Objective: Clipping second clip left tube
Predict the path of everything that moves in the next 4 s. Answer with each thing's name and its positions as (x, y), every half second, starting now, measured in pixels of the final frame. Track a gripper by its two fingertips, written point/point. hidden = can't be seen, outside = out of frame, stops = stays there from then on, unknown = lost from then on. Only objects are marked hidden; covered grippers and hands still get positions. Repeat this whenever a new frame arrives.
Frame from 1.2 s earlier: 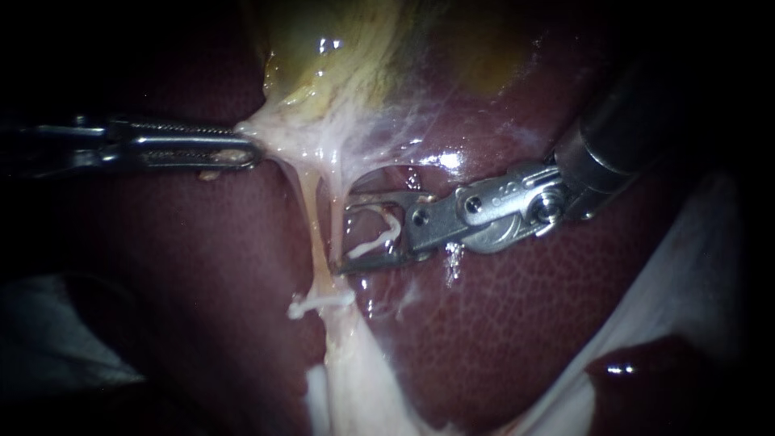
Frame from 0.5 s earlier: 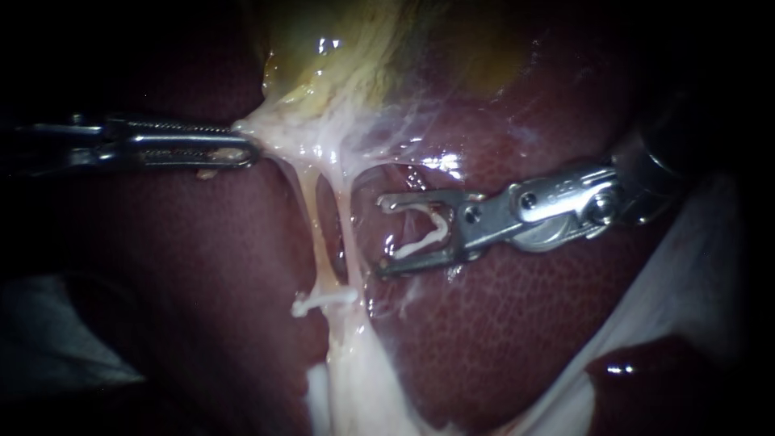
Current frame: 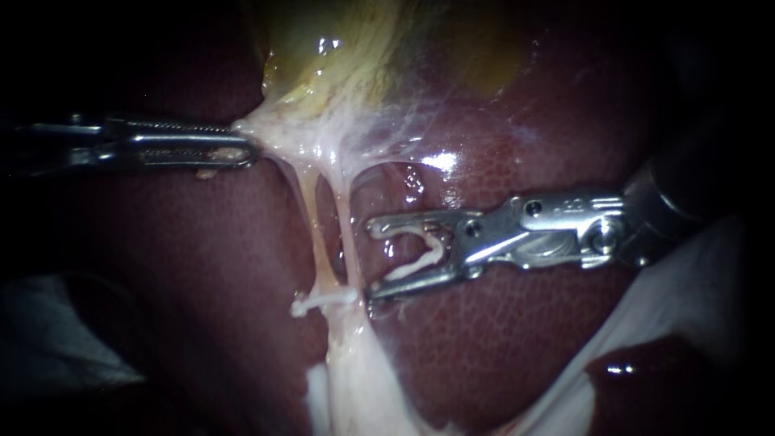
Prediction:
white surgical clip: (409, 252) (377, 274) (368, 275) (354, 282) (334, 291) (313, 296) (295, 296) (300, 296) (303, 299)
right gripper: (367, 226)/(368, 294) (340, 250)/(335, 311) (336, 253)/(331, 309) (326, 260)/(316, 314) (298, 273)/(297, 325) (271, 281)/(280, 330) (255, 276)/(261, 327) (257, 280)/(266, 327) (261, 292)/(268, 325)

